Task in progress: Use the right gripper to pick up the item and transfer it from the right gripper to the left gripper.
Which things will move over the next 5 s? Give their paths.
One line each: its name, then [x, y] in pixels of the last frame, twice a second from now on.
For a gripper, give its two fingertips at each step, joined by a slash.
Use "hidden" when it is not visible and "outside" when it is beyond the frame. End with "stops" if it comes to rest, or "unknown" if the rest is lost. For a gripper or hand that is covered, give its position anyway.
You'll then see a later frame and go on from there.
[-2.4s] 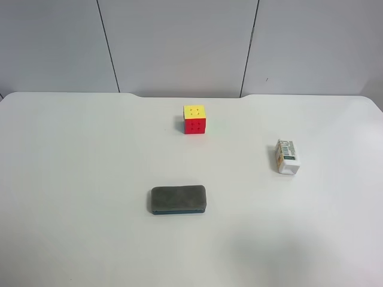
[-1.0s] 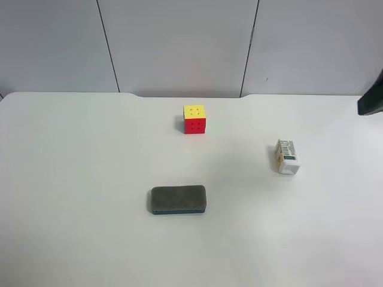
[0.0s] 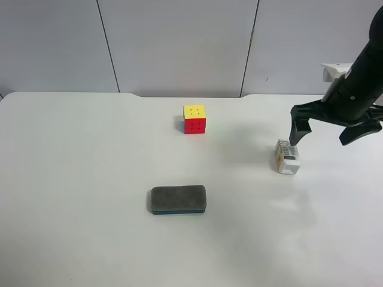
small juice carton: [288, 157] [288, 157] [288, 157] [288, 157] [289, 156] [294, 143] [286, 125] [250, 126] [199, 142] [177, 149] [160, 154]
left gripper: outside outside outside outside outside outside outside outside outside [59, 174]/[17, 204] [100, 149]/[65, 178]
right gripper: [293, 145]/[343, 145] [280, 158]/[326, 159] [271, 168]/[314, 170] [273, 172]/[306, 173] [279, 172]/[300, 172] [285, 159]/[305, 159] [279, 145]/[299, 142] [246, 151]/[266, 143] [201, 171]/[218, 160] [183, 180]/[199, 165] [164, 182]/[180, 165]

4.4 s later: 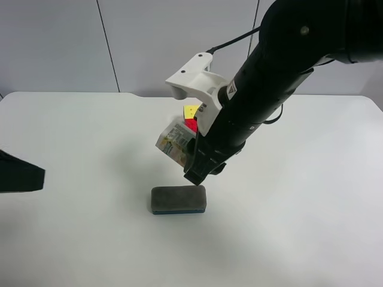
small juice carton: [183, 148] [164, 153] [150, 155] [130, 156] [115, 156] [107, 156] [100, 156] stops
left gripper: [44, 179]/[0, 209] [97, 161]/[60, 189] [105, 115]/[71, 149] [114, 123]/[81, 159] [118, 129]/[87, 164] [114, 133]/[89, 161] [111, 137]/[91, 158] stops
right gripper: [189, 180]/[205, 165] [168, 181]/[183, 165] [156, 185]/[171, 166] [136, 186]/[151, 164] [121, 186]/[136, 163] [115, 185]/[131, 161] [109, 185]/[125, 159] [105, 189]/[126, 148] [101, 194]/[128, 135] [150, 203]/[173, 133] [233, 215]/[247, 139]

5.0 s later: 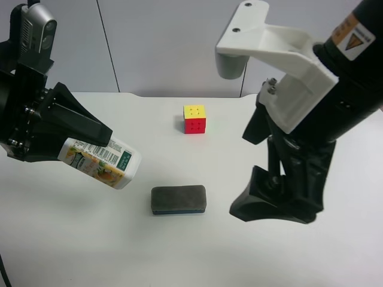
small juice carton: [100, 158] [99, 160] [98, 163] [99, 161] [100, 158] [100, 151] [94, 136] [72, 141] [53, 145] [59, 155] [60, 156]
left gripper: [109, 139]/[91, 157] [109, 139]/[90, 157] [108, 142]/[89, 161] [109, 140]/[90, 158] [110, 138]/[91, 156] [110, 132]/[91, 149] [104, 123]/[87, 136] [85, 134]/[67, 138] [67, 142]/[47, 141] [71, 152]/[52, 149] [76, 153]/[47, 148]
right gripper: [233, 215]/[247, 139] [282, 227]/[295, 144] outside outside outside outside outside outside outside outside outside

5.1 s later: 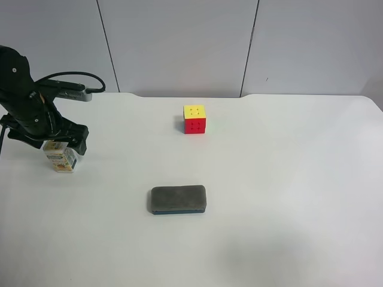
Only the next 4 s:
left gripper: [83, 154]/[39, 147] [72, 138]/[22, 130] [34, 122]/[0, 114] outside outside outside outside outside outside

